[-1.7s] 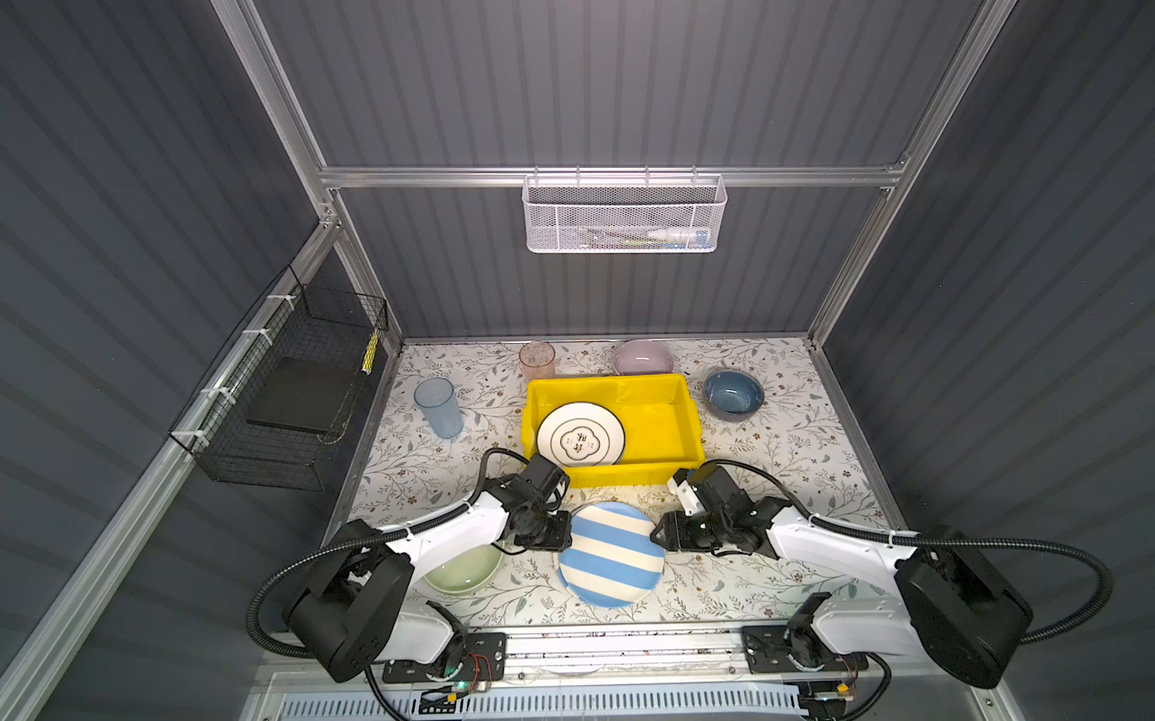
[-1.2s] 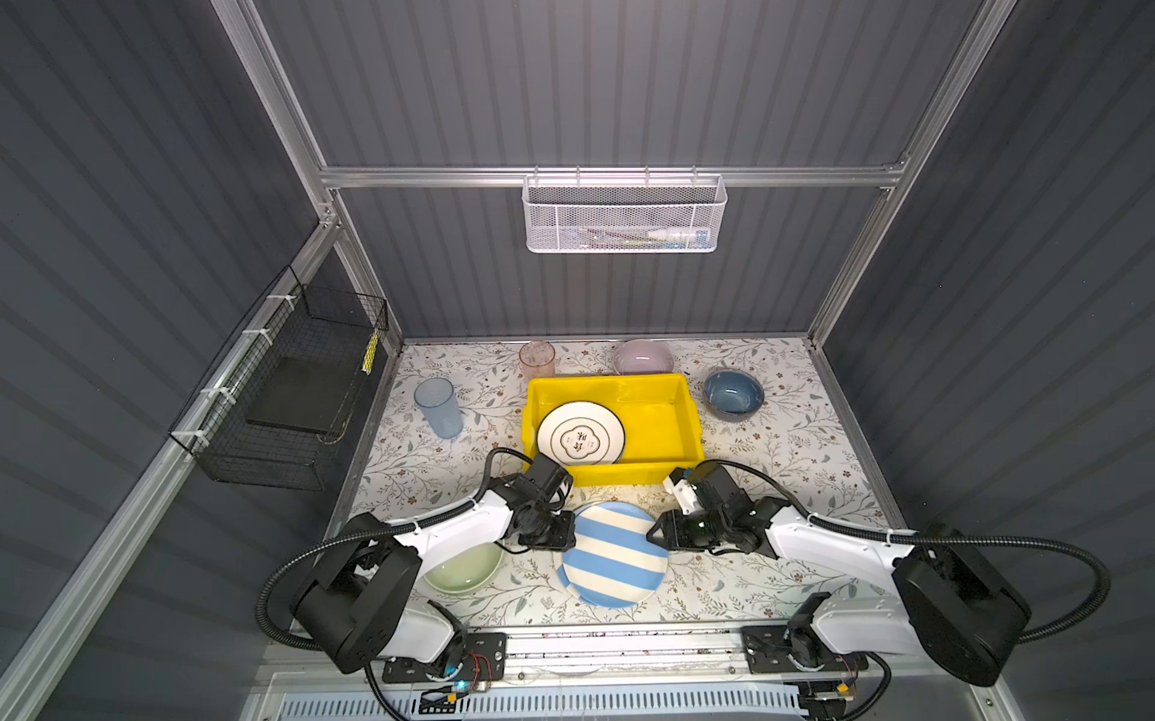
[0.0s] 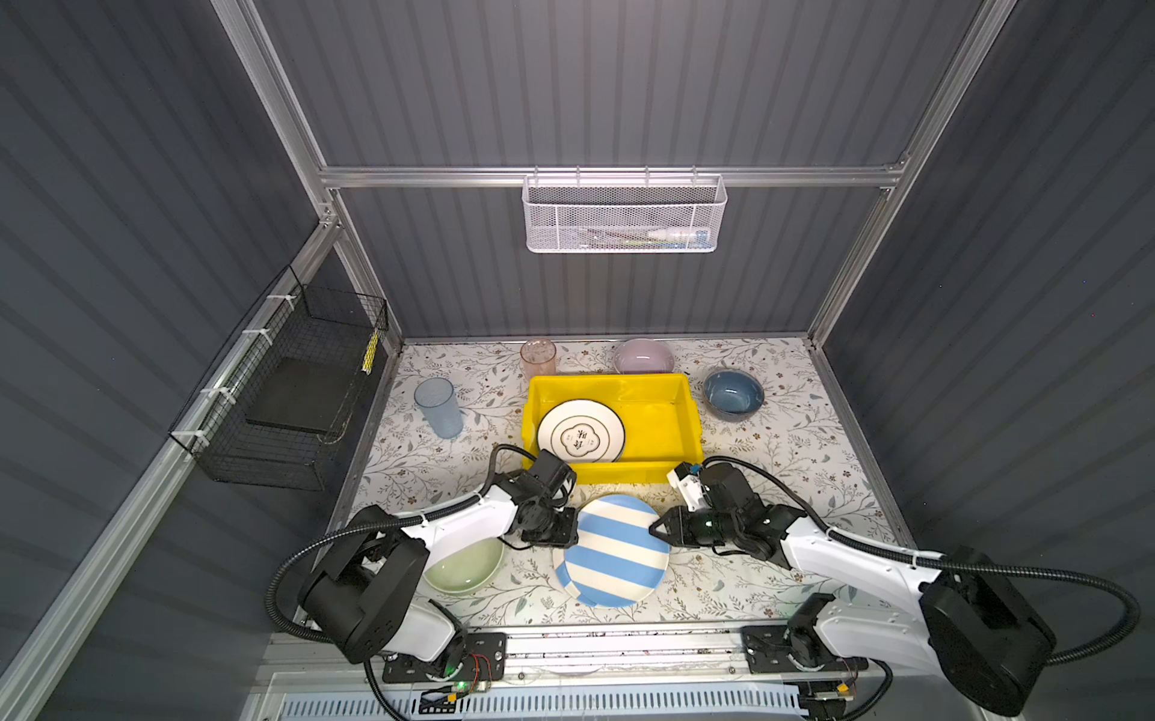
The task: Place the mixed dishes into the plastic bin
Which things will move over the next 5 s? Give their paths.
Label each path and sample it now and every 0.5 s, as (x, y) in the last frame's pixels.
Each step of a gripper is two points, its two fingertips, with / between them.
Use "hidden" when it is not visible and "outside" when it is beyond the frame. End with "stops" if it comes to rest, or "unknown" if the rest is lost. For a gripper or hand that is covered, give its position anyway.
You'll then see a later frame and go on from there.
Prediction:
blue and white striped plate: (617, 546) (622, 545) (628, 543) (626, 528) (625, 482) (621, 427) (605, 419) (589, 424) (583, 427) stops
robot's left gripper: (568, 541)/(577, 541) (566, 538)/(576, 539) (563, 517)/(578, 518) (537, 488)/(561, 488) (512, 467)/(532, 465) (521, 457)/(533, 456) stops
robot's right gripper: (648, 528)/(653, 528) (647, 525)/(648, 525) (659, 523)/(660, 523) (664, 513)/(664, 513) (661, 459)/(661, 459) (659, 411)/(659, 411) (638, 401)/(639, 401) (620, 410)/(620, 410) (610, 414)/(617, 416) (605, 425)/(621, 426) (605, 431)/(624, 431)

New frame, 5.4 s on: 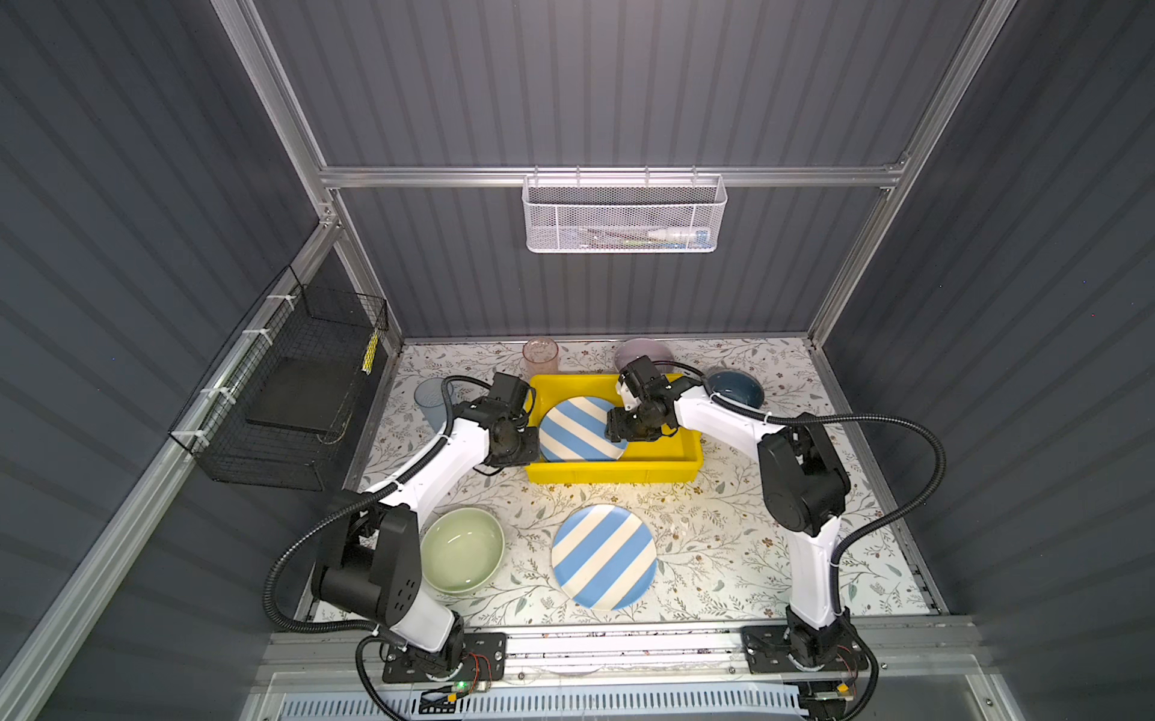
robot's left gripper: (524, 456)/(528, 456) (524, 456)/(529, 456) (524, 457)/(530, 456) (512, 442)/(538, 440) (523, 465)/(547, 465) (539, 519)/(558, 521) (550, 541)/(563, 542) (549, 553)/(559, 554) (549, 558)/(557, 558) (554, 555)/(562, 556) (561, 530)/(576, 531)
robot's right gripper: (605, 433)/(626, 432) (599, 436)/(623, 435) (598, 436)/(623, 436) (614, 424)/(643, 423) (638, 461)/(663, 459) (653, 519)/(672, 518) (643, 535)/(657, 537) (635, 536)/(645, 537) (630, 539)/(637, 540) (632, 541)/(635, 541) (634, 529)/(635, 529)

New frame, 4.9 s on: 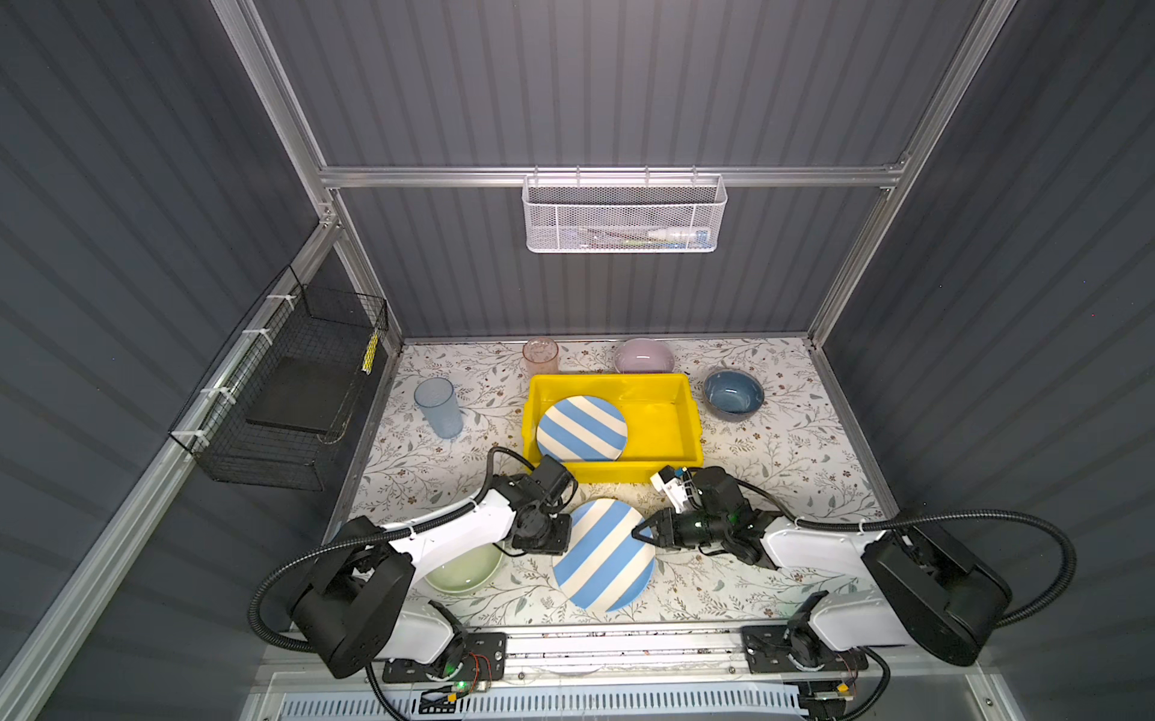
blue and white striped plate: (605, 553) (611, 507) (618, 462) (607, 418) (593, 416) (587, 420) (587, 424) stops
robot's left gripper: (554, 547)/(566, 548) (550, 499)/(569, 498) (522, 467)/(543, 465) (512, 460)/(532, 456) (513, 458)/(533, 454) (518, 456)/(535, 454) stops
robot's right gripper: (632, 532)/(633, 532) (641, 503)/(641, 503) (646, 446)/(647, 446) (638, 395)/(639, 396) (617, 397)/(617, 397) (611, 400)/(612, 400) (612, 408)/(617, 409) (614, 420)/(625, 422) (613, 426)/(626, 428) (612, 424)/(633, 424) (599, 432)/(622, 430)

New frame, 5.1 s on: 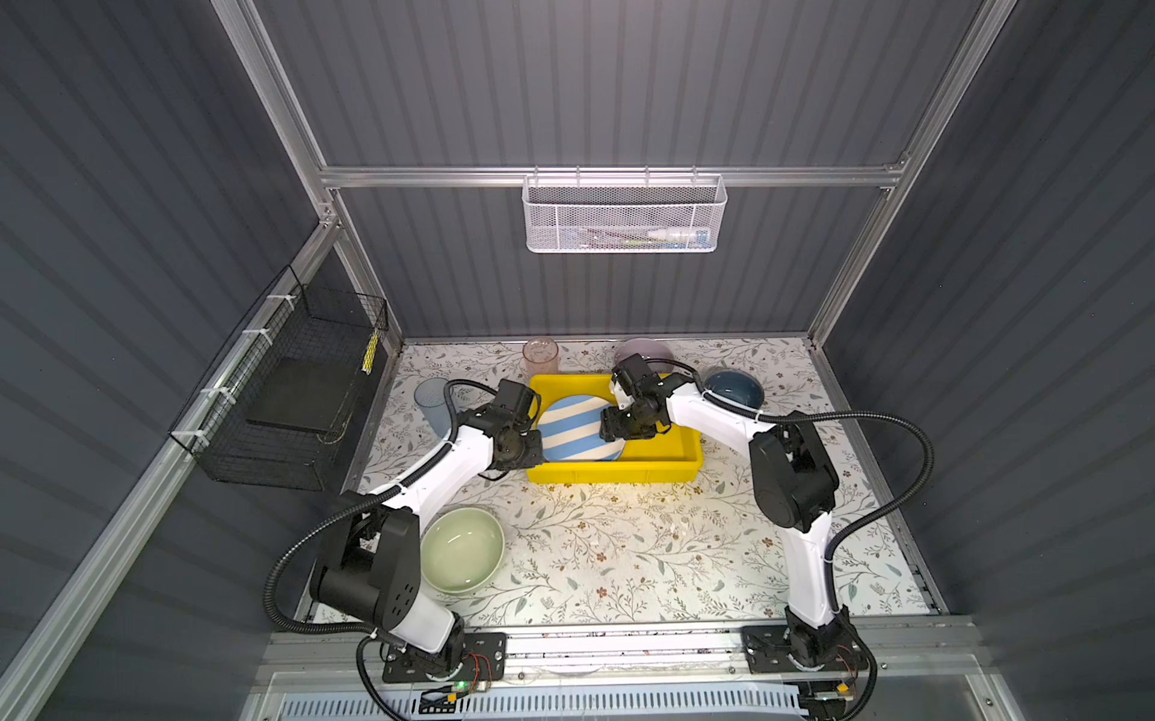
light green bowl: (462, 550) (462, 550) (462, 550) (462, 550) (462, 550) (458, 545) (457, 520) (470, 465) (497, 426) (538, 413) (563, 412)
robot's left gripper: (525, 458)/(534, 457) (515, 458)/(535, 456) (488, 479)/(516, 474) (485, 541)/(508, 533) (496, 543)/(507, 539) (497, 536)/(501, 535) (498, 511)/(501, 511) (510, 461)/(514, 461) (536, 424)/(539, 424) (570, 413)/(573, 413) (591, 418)/(594, 419)
robot's right gripper: (599, 433)/(623, 431) (614, 419)/(641, 418) (638, 430)/(668, 427) (645, 429)/(676, 426) (645, 431)/(676, 428) (645, 431)/(677, 429) (647, 435)/(679, 432) (656, 435)/(690, 433) (662, 439)/(699, 439) stops

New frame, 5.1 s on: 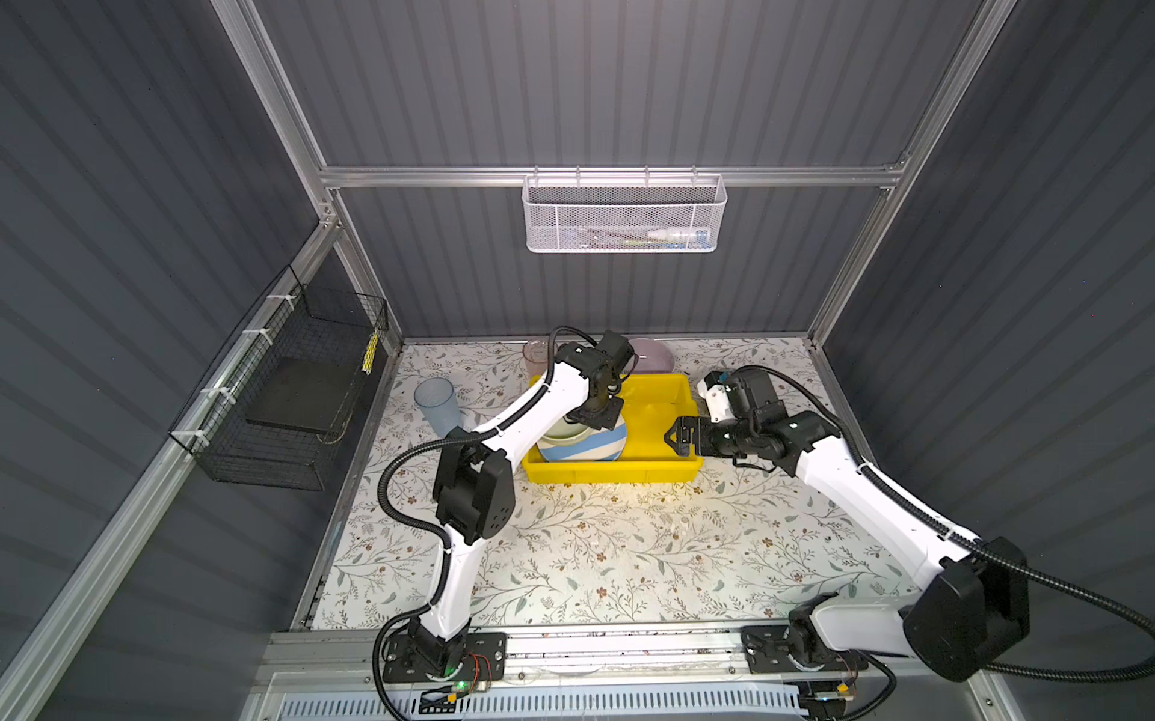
blue and white striped plate: (581, 431) (581, 431) (581, 432) (581, 432) (581, 433) (581, 433) (581, 433) (580, 435) (577, 450) (573, 464) (565, 488)
light green bowl: (567, 413) (568, 413) (573, 414) (577, 414) (577, 415) (577, 415) (577, 415) (576, 417) (571, 432) (566, 446) (557, 470)
yellow plastic bin: (614, 429) (614, 429) (614, 429) (614, 429) (614, 429) (614, 429) (614, 429) (613, 432) (609, 444) (605, 457) (596, 480)
robot's left gripper: (594, 421)/(596, 422) (597, 422)/(600, 423) (599, 426)/(602, 427) (604, 429)/(607, 430) (606, 428)/(612, 430) (583, 412)/(602, 417) (519, 439)/(536, 440) (524, 454)/(535, 454) (524, 461)/(529, 461) (515, 492)/(520, 491) (504, 530)/(509, 529)
robot's right gripper: (666, 436)/(703, 438) (666, 436)/(703, 438) (669, 439)/(706, 442) (670, 442)/(707, 445) (670, 443)/(707, 446) (675, 441)/(711, 445) (676, 443)/(706, 447) (681, 451)/(698, 453) (681, 457)/(694, 458) (681, 481)/(692, 481) (678, 511)/(690, 510)

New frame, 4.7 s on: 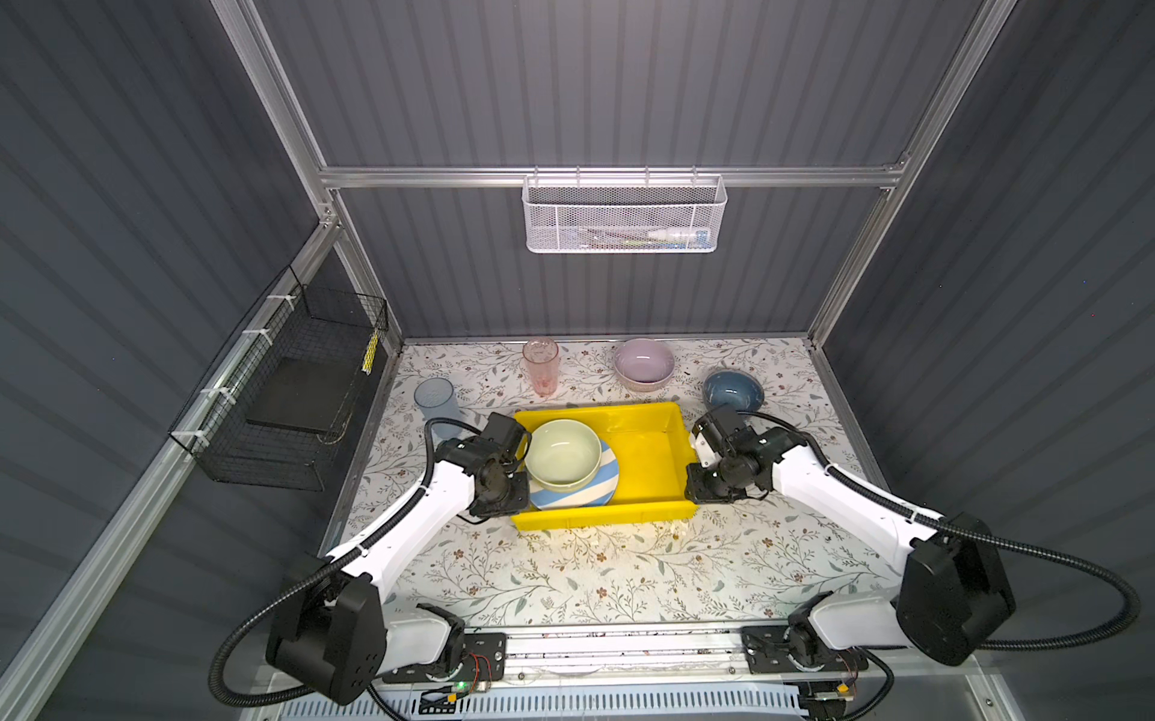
blue and white striped plate: (570, 474) (561, 497) stops
light green bowl: (563, 456) (552, 479) stops
yellow plastic bin: (603, 467) (592, 488) stops
robot's left gripper: (512, 509)/(518, 508) (500, 539)/(507, 538) (480, 489)/(506, 485) (475, 444)/(519, 443) (477, 424)/(522, 426) (480, 424)/(524, 429) (479, 424)/(524, 430) (478, 424)/(523, 429) (476, 426)/(521, 429) (471, 439)/(517, 440) (467, 441)/(513, 441)
robot's right gripper: (682, 492)/(693, 492) (677, 516)/(691, 516) (672, 468)/(701, 470) (667, 376)/(697, 382) (659, 357)/(685, 364) (657, 356)/(676, 362) (660, 358)/(675, 364) (663, 366)/(672, 370) (669, 371)/(672, 372) (668, 381)/(670, 382) (674, 361)/(676, 362)

